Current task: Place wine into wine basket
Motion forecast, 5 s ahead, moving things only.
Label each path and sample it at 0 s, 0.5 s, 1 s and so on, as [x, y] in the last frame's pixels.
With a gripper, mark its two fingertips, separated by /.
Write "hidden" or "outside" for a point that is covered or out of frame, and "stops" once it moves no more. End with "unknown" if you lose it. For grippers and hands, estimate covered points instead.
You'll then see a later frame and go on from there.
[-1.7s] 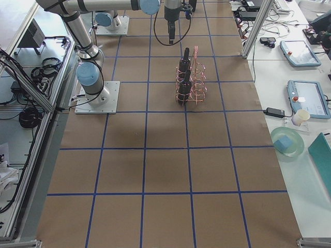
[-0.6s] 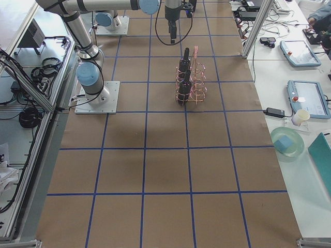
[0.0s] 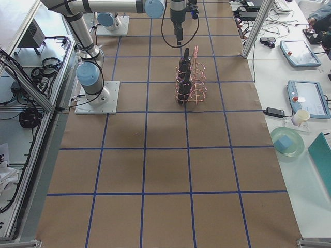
robot's right gripper: [176, 36]/[178, 46] [170, 27]/[173, 37] [163, 22]/[164, 32] [161, 22]/[163, 32] [163, 23]/[165, 32] [170, 25]/[174, 35] [178, 28]/[181, 38] stops

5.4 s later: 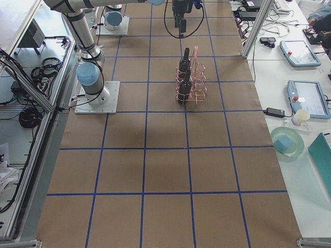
dark wine bottle: [189, 2] [180, 14] [176, 27] [173, 31] [170, 32] [169, 34] stops
robot's left gripper: outside outside [181, 11]/[181, 13] [176, 18]/[176, 21] [174, 20]/[174, 22] [173, 20]/[173, 24] [175, 10]/[176, 17] outside outside stops
robot's right gripper: [177, 29]/[181, 39] [177, 30]/[181, 40] [177, 30]/[181, 39] [178, 29]/[181, 39] [178, 29]/[180, 39] [178, 30]/[180, 40] [179, 29]/[179, 39] [177, 24]/[176, 34] [174, 14]/[174, 23] [170, 10]/[169, 18] [170, 13]/[169, 21]

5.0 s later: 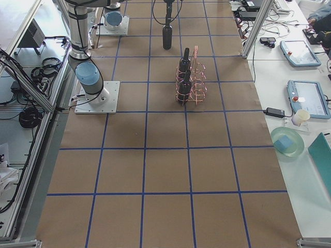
dark wine bottle: [168, 34] [168, 34] [168, 34] [168, 34] [168, 33] [166, 31] [166, 33] [169, 44] [178, 51] [184, 56] [186, 59]
robot's right gripper: [170, 13]/[169, 21] [169, 15]/[169, 23] [168, 16]/[167, 24] [167, 18]/[167, 25] [167, 21]/[166, 24] [167, 18]/[167, 21] [165, 16]/[165, 19] [170, 30]/[170, 33] [177, 37]/[177, 41] [185, 41]/[185, 45] [186, 45]/[186, 49]

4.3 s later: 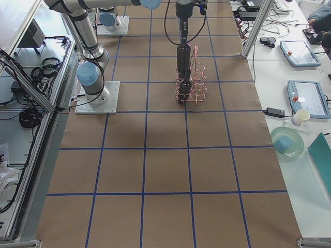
dark wine bottle: [184, 55] [185, 58] [186, 61] [187, 63] [187, 65] [187, 67] [186, 70] [186, 72] [185, 73] stops
robot's right gripper: [182, 39]/[183, 43] [186, 44]/[186, 48] [187, 47]/[187, 51] [188, 49]/[188, 53] [187, 51]/[188, 55] [188, 52]/[188, 55] [186, 53]/[187, 57] [187, 57]/[187, 61] [186, 60]/[186, 64] [185, 62]/[186, 66] [185, 63]/[185, 67]

